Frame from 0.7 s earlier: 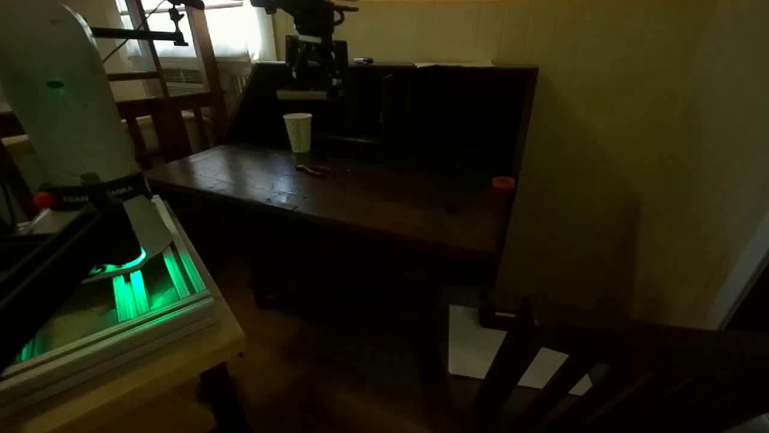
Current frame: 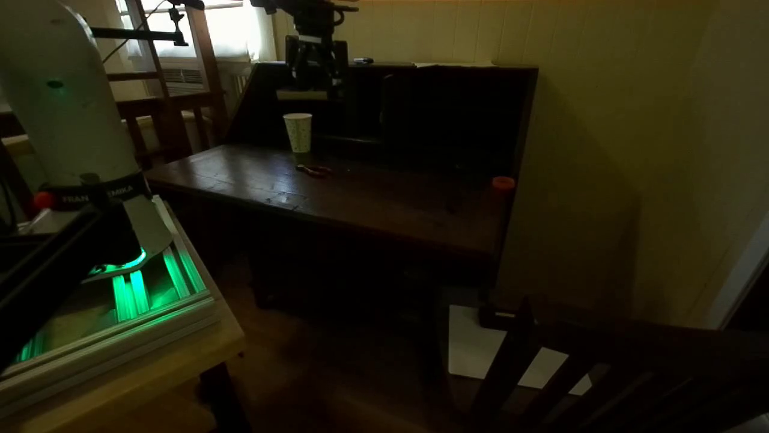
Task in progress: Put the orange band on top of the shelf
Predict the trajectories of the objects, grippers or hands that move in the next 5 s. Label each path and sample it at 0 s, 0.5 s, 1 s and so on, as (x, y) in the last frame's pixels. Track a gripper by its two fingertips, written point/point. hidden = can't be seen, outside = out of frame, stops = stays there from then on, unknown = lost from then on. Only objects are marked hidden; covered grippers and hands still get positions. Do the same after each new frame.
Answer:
gripper: (334, 98)/(305, 92) (354, 95)/(322, 91) (425, 72)/(385, 79) (443, 79)/(404, 87) (460, 127)/(421, 130) (464, 130)/(426, 131) (486, 145)/(449, 143) (495, 162)/(459, 159) (503, 175)/(467, 173) (501, 184)/(472, 182) (494, 182)/(484, 182)

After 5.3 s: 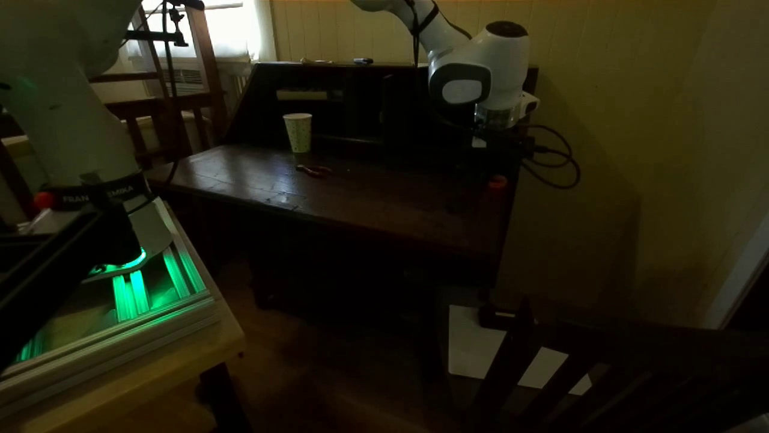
orange band: (496, 182) (485, 174) (445, 133) (418, 99) (382, 48) (371, 17) (371, 18) (371, 20) (371, 21) (373, 32) (376, 48)
gripper: (489, 183)/(488, 183) (478, 177)/(477, 177) (434, 138)/(433, 138) (406, 104)/(405, 104) (370, 54)/(369, 54) (360, 22)/(360, 22) (362, 21)/(361, 21) (376, 17)/(375, 17) (373, 23)/(373, 24) (365, 39)/(364, 39) (373, 54)/(373, 55)

